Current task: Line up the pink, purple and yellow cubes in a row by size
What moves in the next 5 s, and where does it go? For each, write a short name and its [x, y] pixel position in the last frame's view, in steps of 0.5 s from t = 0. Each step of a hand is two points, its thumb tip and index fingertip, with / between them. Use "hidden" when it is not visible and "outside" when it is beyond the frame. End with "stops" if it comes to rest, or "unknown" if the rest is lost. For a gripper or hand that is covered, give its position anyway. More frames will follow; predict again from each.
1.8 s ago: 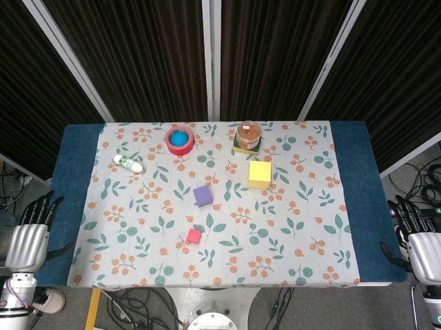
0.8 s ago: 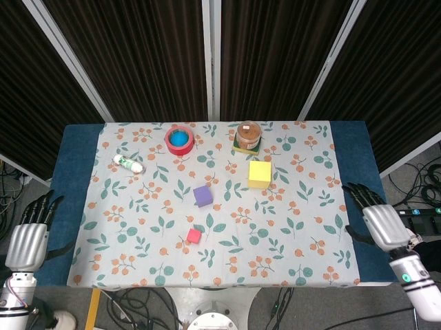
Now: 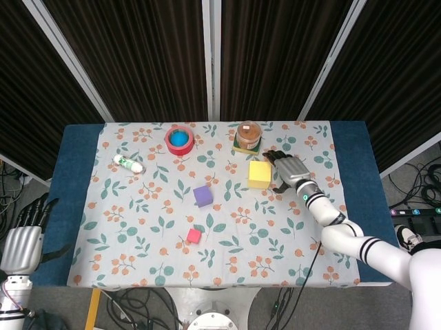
yellow cube: [260, 175] [249, 172] [231, 172] [224, 173] stops
left robot hand: [70, 245]/[59, 199] [68, 245]/[56, 200] [66, 246]/[53, 200] [66, 244]/[53, 200] [68, 243]/[54, 199] [92, 226]/[86, 183] [139, 206]/[142, 169] [175, 203]/[180, 173] [197, 208]/[201, 181] [202, 207]/[205, 184] [202, 206]/[203, 185]
right robot hand: [273, 190]/[263, 154] [257, 183]/[247, 155] [236, 181]/[227, 156] [230, 185]/[218, 154] [230, 198]/[211, 163] [266, 197]/[249, 158] [321, 195]/[314, 151] [350, 198]/[349, 151] [363, 199]/[366, 152] [368, 201]/[372, 153] [371, 201]/[375, 154]

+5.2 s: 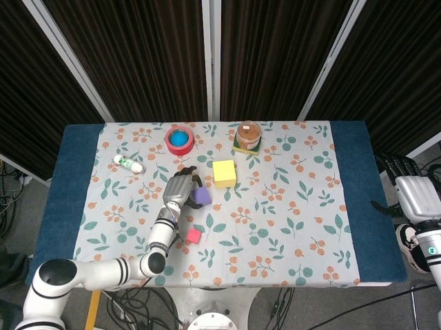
purple cube: [201, 197] [194, 182] [203, 177] [207, 178] [207, 179] [207, 179] [210, 179] stops
left robot hand: [202, 206]/[201, 186] [195, 192]/[194, 173] [202, 186]/[204, 167] [206, 187]/[209, 166] [200, 186]/[207, 159] [196, 182]/[205, 154] [202, 182]/[211, 153] [197, 188]/[209, 158] [187, 224]/[204, 201] [187, 246]/[200, 225] [192, 247]/[201, 230]
right robot hand: [371, 201]/[376, 155] [373, 201]/[378, 154] [378, 201]/[384, 155] [380, 201]/[387, 155] [380, 201]/[387, 155] [382, 201]/[390, 155] [385, 201]/[393, 154] [383, 201]/[390, 155] [377, 203]/[383, 157] [374, 205]/[381, 159] [374, 206]/[381, 160]

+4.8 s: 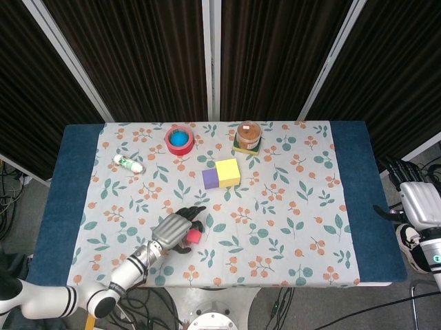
pink cube: [194, 236] [194, 236] [188, 215] [184, 196] [188, 183] [192, 181] [192, 181] [193, 181] [193, 181] [195, 181] [197, 181]
left robot hand: [191, 250]/[202, 231] [193, 243]/[200, 228] [188, 222]/[193, 208] [186, 202]/[187, 189] [190, 189]/[191, 176] [194, 188]/[195, 174] [196, 187]/[196, 173] [187, 188]/[191, 158] [181, 183]/[185, 148] [188, 185]/[192, 150] [192, 186]/[197, 151]
right robot hand: [373, 206]/[380, 159] [376, 207]/[382, 161] [376, 207]/[383, 160] [377, 206]/[384, 160] [380, 207]/[388, 161] [384, 207]/[393, 160] [386, 207]/[396, 160] [385, 206]/[393, 160] [386, 206]/[396, 160] stops

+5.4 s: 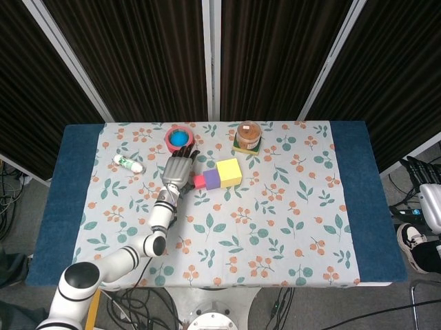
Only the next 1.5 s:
left robot hand: [194, 186]/[200, 151] [178, 180]/[179, 143] [129, 182]/[123, 142] [89, 197]/[79, 155]
right robot hand: [390, 207]/[400, 160] [390, 210]/[400, 163] [386, 217]/[393, 173] [382, 222]/[387, 181]

